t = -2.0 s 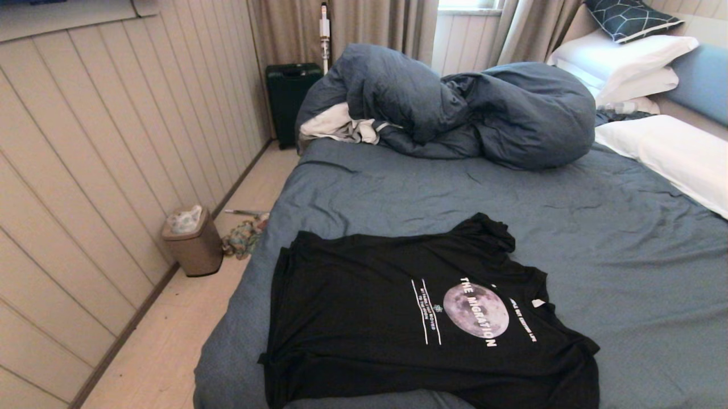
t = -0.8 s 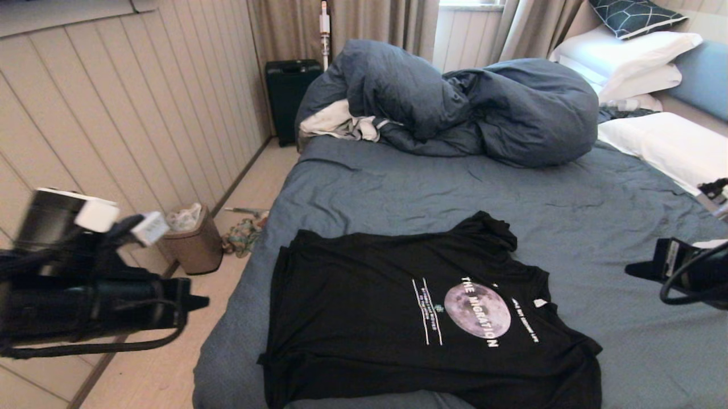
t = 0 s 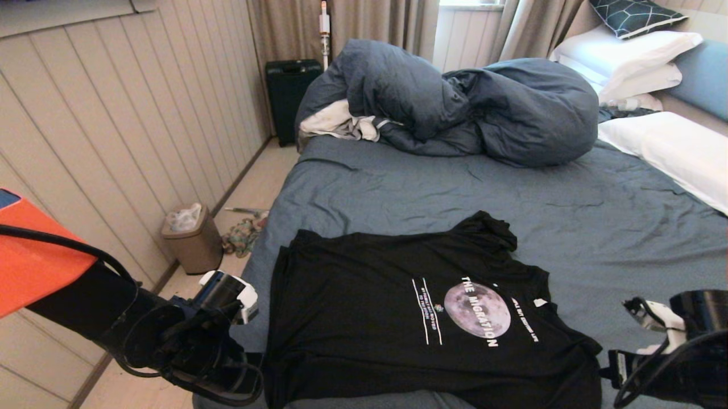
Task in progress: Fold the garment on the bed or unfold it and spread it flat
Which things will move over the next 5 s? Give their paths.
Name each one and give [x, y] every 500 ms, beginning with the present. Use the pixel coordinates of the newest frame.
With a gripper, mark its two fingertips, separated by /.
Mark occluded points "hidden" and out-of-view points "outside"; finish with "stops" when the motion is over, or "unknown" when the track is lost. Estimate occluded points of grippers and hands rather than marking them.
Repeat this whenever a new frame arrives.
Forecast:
robot's left gripper: [261, 384]/[262, 384] [264, 379]/[265, 379] [263, 378]/[264, 378] [262, 377]/[263, 377] [263, 375]/[264, 375] [264, 373]/[265, 373] stops
robot's right gripper: [603, 374]/[605, 375] [597, 388]/[599, 388] outside outside outside outside outside outside [569, 380]/[571, 380] [552, 315]/[554, 315] [543, 285]/[545, 285]

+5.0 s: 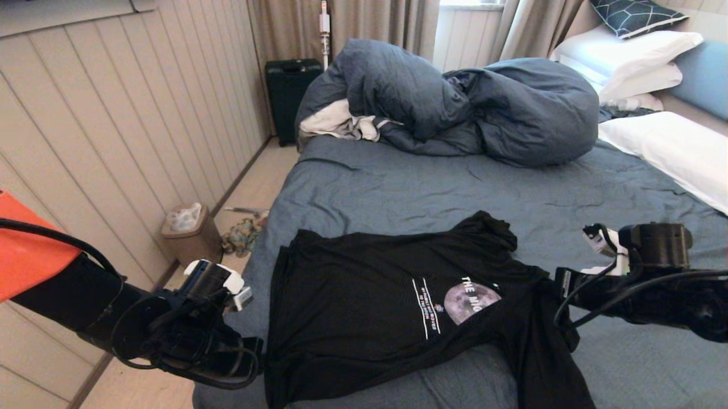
robot's left gripper: [264, 369]/[265, 369] [259, 384]/[260, 384] [251, 377]/[252, 377] [231, 380]/[232, 380] [218, 368]/[219, 368] [210, 380]/[211, 380] [216, 395]/[217, 395] [233, 400]/[234, 400] [240, 384]/[241, 384] [254, 388]/[255, 388] [281, 370]/[282, 371]
robot's right gripper: [543, 285]/[545, 285] [541, 285]/[543, 286] [538, 291]/[539, 291] [536, 295]/[538, 295] [535, 301]/[536, 301] [552, 294]/[553, 295] [557, 296]/[558, 296] [556, 282]/[558, 283] [556, 283]/[557, 283] stops

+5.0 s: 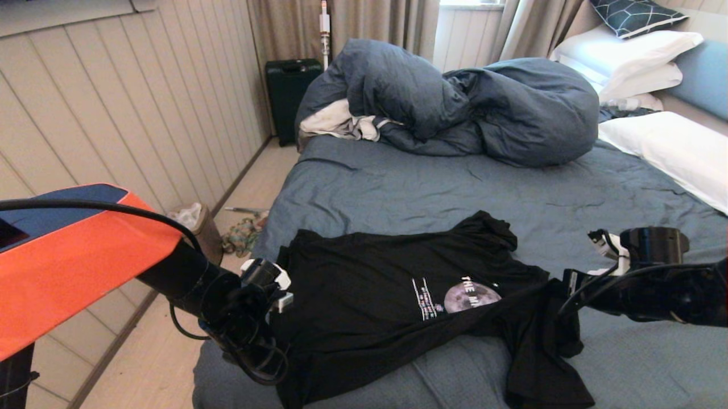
robot's left gripper: [281, 370]/[282, 371] [286, 373]/[287, 373] [283, 362]/[284, 362] [277, 379]/[277, 380] [282, 385]/[302, 389] [276, 375]/[315, 384] [273, 361]/[318, 372] [264, 367]/[310, 379] [263, 372]/[311, 385] [272, 377]/[298, 385] [276, 387]/[276, 387]
robot's right gripper: [554, 288]/[556, 288] [554, 296]/[555, 296] [550, 304]/[552, 304] [551, 305]/[552, 306] stops

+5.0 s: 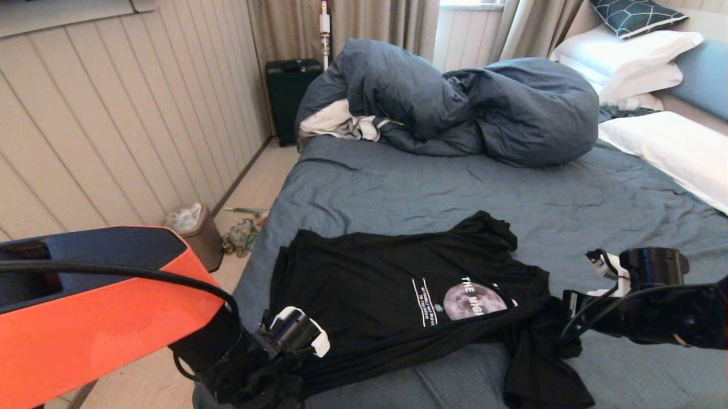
robot's left gripper: [276, 387]/[276, 387] [260, 403]/[261, 404] [263, 404]/[264, 405] [260, 359]/[261, 359] [273, 330]/[274, 330] [276, 318]/[277, 318] [272, 321]/[273, 321] [254, 350]/[255, 350] [245, 363]/[246, 363] [236, 365]/[237, 365] [244, 350]/[245, 350]
robot's right gripper: [554, 309]/[555, 310] [573, 344]/[575, 344] [605, 377]/[607, 377] [607, 344]/[609, 344] [577, 318]/[579, 318] [558, 309]/[560, 309] [557, 315]/[559, 315] [584, 352]/[586, 352] [608, 379]/[610, 379] [629, 396]/[631, 396] [623, 360]/[625, 360]

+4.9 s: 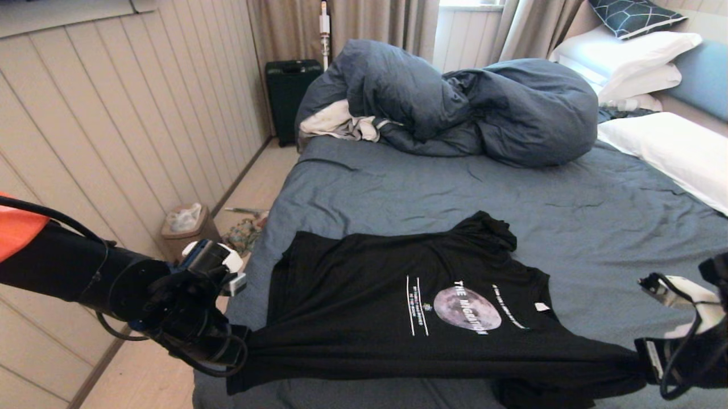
robot's left gripper: [239, 355]/[240, 355] [256, 342]/[257, 342] [262, 331]/[263, 331] [255, 324]/[270, 325] [232, 334]/[269, 335] [221, 354]/[243, 355] [229, 365]/[230, 365] [227, 371]/[228, 371] stops
robot's right gripper: [630, 369]/[632, 369] [596, 344]/[598, 344] [576, 334]/[578, 334] [560, 330]/[576, 332] [556, 330]/[596, 334] [578, 352]/[604, 353] [595, 386]/[598, 386] [565, 395]/[597, 393] [562, 399]/[590, 397] [582, 408]/[584, 408] [578, 377]/[580, 377]

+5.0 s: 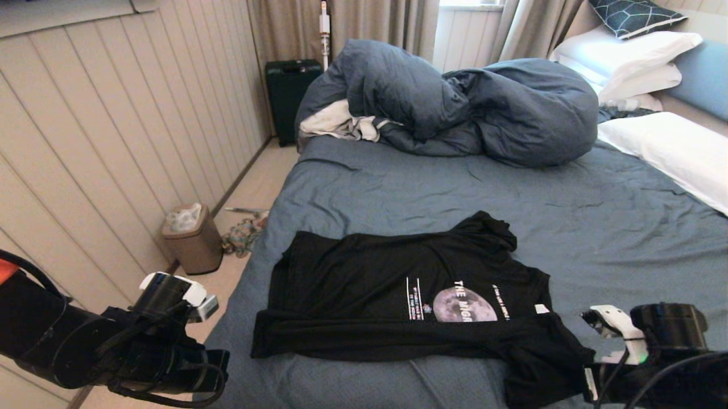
robot's right gripper: [578, 377]/[580, 377] [565, 326]/[567, 327] [549, 284]/[551, 284] [533, 269]/[534, 270] [521, 265]/[529, 267] [521, 265]/[544, 271] [554, 312]/[556, 313] [547, 312]/[549, 313] [524, 304]/[525, 305] [490, 276]/[491, 276] [474, 240]/[475, 241]

